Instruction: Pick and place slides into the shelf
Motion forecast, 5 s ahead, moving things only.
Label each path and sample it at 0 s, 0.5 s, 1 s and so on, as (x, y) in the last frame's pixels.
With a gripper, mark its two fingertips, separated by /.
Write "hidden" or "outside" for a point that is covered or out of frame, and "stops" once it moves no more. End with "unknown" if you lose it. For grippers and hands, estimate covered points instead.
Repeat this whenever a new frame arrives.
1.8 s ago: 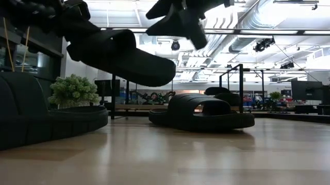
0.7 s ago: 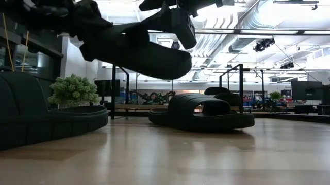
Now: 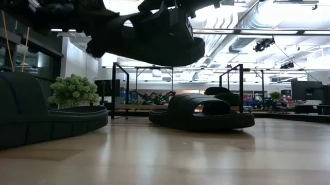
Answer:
black slide sandal: (155, 41) (160, 42) (160, 34) (160, 31) (162, 31) (163, 35) (165, 32) (172, 26) (175, 30) (177, 45) (180, 60)
robot's left gripper: (123, 17)/(123, 17) (129, 14)/(129, 14) (133, 16)/(133, 16) (133, 20)/(133, 20) (131, 22)/(130, 18) (133, 31)/(128, 19) (129, 33)/(125, 22) (116, 30)/(112, 19) (118, 31)/(115, 21) (120, 30)/(118, 25) (121, 26)/(121, 23)
robot's right gripper: (138, 26)/(140, 10) (137, 22)/(140, 9) (136, 14)/(137, 11) (137, 14)/(137, 14) (138, 17)/(138, 17) (144, 23)/(144, 23) (153, 22)/(153, 22) (163, 22)/(163, 22) (169, 25)/(169, 25) (173, 49)/(173, 49) (175, 58)/(175, 58)

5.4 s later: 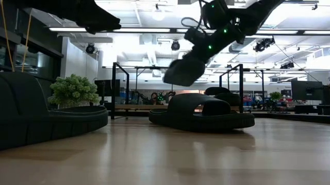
black slide sandal: (184, 71) (187, 75) (190, 78) (192, 82) (193, 87) (194, 91) (195, 93) (196, 94) stops
robot's right gripper: (182, 68)/(182, 68) (187, 71)/(187, 71) (190, 75)/(190, 75) (192, 76)/(192, 76) (192, 83)/(192, 83) (194, 85)/(194, 85) (195, 87)/(195, 87) (195, 88)/(195, 88) (195, 89)/(197, 87) stops

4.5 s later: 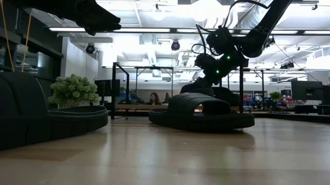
robot's right gripper: (195, 90)/(199, 86) (194, 90)/(199, 86) (196, 95)/(201, 91) (193, 95)/(198, 91) (191, 91)/(197, 87) (200, 91)/(206, 86) (200, 92)/(206, 87) (195, 92)/(201, 88) (187, 65)/(193, 63) (184, 29)/(190, 31) (184, 11)/(189, 17)

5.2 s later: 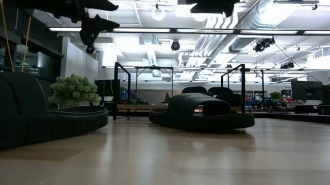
robot's left gripper: (120, 25)/(120, 11) (126, 23)/(122, 7) (132, 32)/(129, 17) (132, 33)/(129, 18) (132, 33)/(129, 18) (132, 34)/(128, 19) (132, 34)/(128, 19) (132, 34)/(128, 19) (130, 37)/(127, 22) (130, 39)/(127, 24) (130, 39)/(127, 25)
robot's right gripper: (186, 2)/(189, 11) outside outside (208, 1)/(204, 9) outside/(212, 1) (218, 6)/outside (216, 30)/(211, 20) (219, 31)/(214, 23) (221, 48)/(215, 36) (224, 57)/(217, 44) (216, 73)/(211, 57)

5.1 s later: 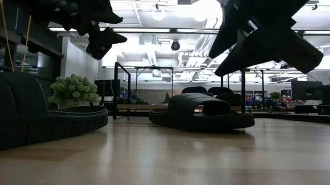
black slide sandal: (201, 114) (201, 114) (201, 114) (200, 114) (200, 115) (199, 114) (198, 113) (197, 111) (198, 109) (198, 106) (191, 93)
robot's right gripper: (216, 74)/(210, 58) (217, 87)/(211, 71) (217, 93)/(211, 76) (217, 98)/(211, 82) (214, 118)/(209, 100) (206, 107)/(203, 90) (201, 107)/(200, 92) (200, 103)/(200, 92) (200, 99)/(200, 98) (203, 97)/(203, 97) (192, 80)/(192, 80)

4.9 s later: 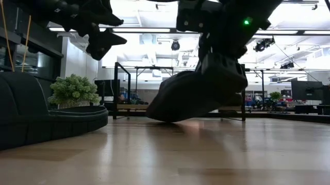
black slide sandal: (192, 95) (188, 84) (185, 77) (182, 76) (169, 80) (156, 82) (152, 83) (151, 85) (148, 87) (146, 90) (144, 92)
robot's left gripper: (129, 42)/(127, 28) (129, 41)/(127, 26) (129, 39)/(126, 24) (125, 19)/(120, 4) (122, 14)/(119, 1) (114, 3)/outside (112, 0)/outside stops
robot's right gripper: (193, 82)/(193, 81) (190, 69)/(190, 69) (188, 55)/(188, 55) (187, 60)/(187, 60) (172, 67)/(172, 67) (159, 70)/(159, 70) (157, 71)/(157, 71) (152, 76)/(152, 75) (152, 76)/(153, 75) (149, 81)/(151, 79) (140, 81)/(145, 77)

